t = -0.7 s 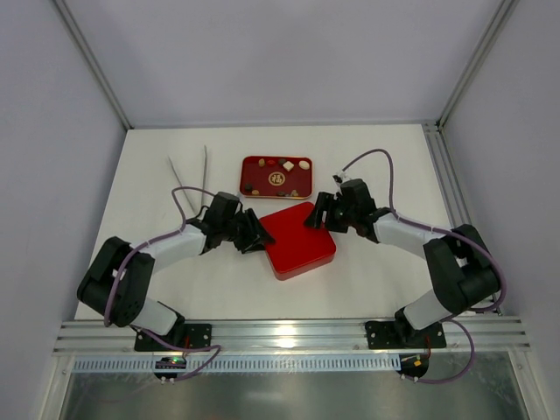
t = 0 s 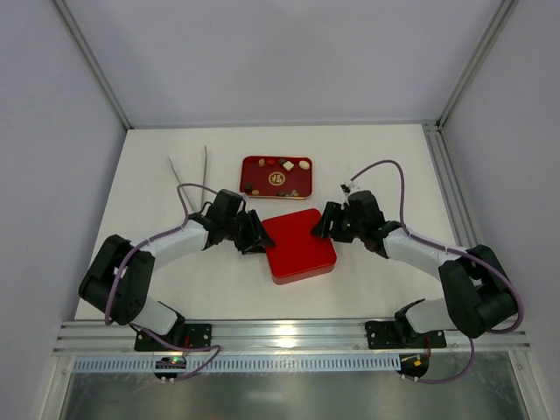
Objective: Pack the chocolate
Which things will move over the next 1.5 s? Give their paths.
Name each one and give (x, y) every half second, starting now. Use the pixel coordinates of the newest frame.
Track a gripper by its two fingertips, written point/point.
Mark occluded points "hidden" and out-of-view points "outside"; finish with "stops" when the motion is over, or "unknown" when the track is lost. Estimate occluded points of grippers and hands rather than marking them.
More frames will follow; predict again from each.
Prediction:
robot's left gripper: (266, 251)/(273, 246) (263, 246)/(268, 243) (248, 243)/(260, 239) (230, 201)/(255, 198)
robot's right gripper: (312, 233)/(326, 235) (323, 245)/(328, 246) (326, 233)/(339, 236) (330, 191)/(354, 195)

